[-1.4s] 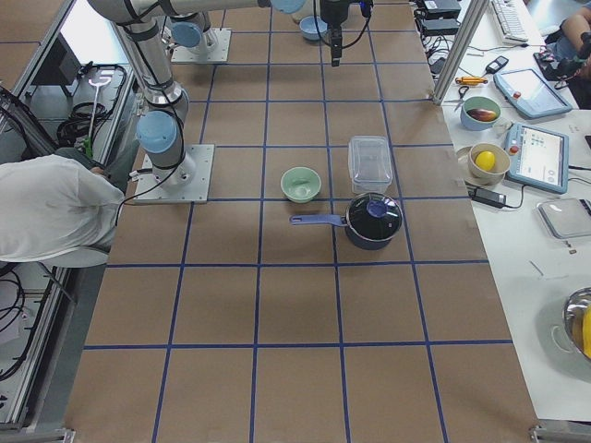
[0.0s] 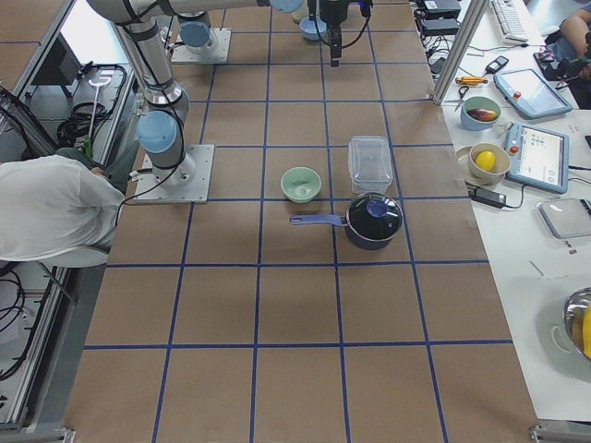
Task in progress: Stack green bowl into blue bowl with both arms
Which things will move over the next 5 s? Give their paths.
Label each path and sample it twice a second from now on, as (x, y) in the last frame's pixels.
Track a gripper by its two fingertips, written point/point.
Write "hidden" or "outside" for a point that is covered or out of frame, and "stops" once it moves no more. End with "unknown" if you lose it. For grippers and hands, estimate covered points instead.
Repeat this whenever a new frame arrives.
blue bowl: (313, 29) (313, 29) (313, 29) (315, 34) (321, 47) (321, 67) (319, 90) stops
left gripper: (312, 21)/(312, 16) (313, 28)/(313, 23) (314, 35)/(314, 31) (317, 44)/(317, 41) (324, 57)/(324, 55) (324, 77)/(324, 73) (322, 99)/(321, 94) outside outside outside outside
right gripper: (334, 66)/(334, 61) (334, 66)/(334, 61) (334, 66)/(334, 61) (334, 66)/(334, 61) (334, 66)/(334, 61) (333, 66)/(333, 61) (333, 66)/(333, 61) (322, 86)/(324, 79) (315, 126)/(316, 119) (308, 171)/(309, 164) (304, 196)/(304, 189)

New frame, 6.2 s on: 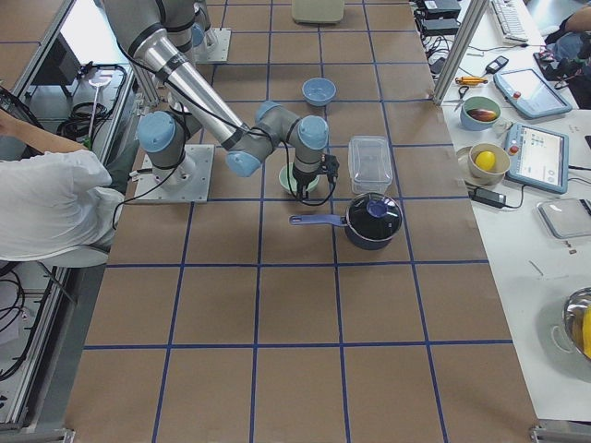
green bowl: (299, 180) (310, 131) (313, 106) (314, 85) (316, 85) (319, 90) stops
right gripper: (302, 197)/(303, 193) (315, 148)/(315, 144) (314, 121)/(315, 117) (311, 97)/(313, 94) (313, 96)/(315, 93) (316, 100)/(318, 95) (320, 92)/(323, 85) (327, 80)/(329, 74) (328, 79)/(331, 73) (328, 82)/(329, 76) (328, 84)/(329, 78)

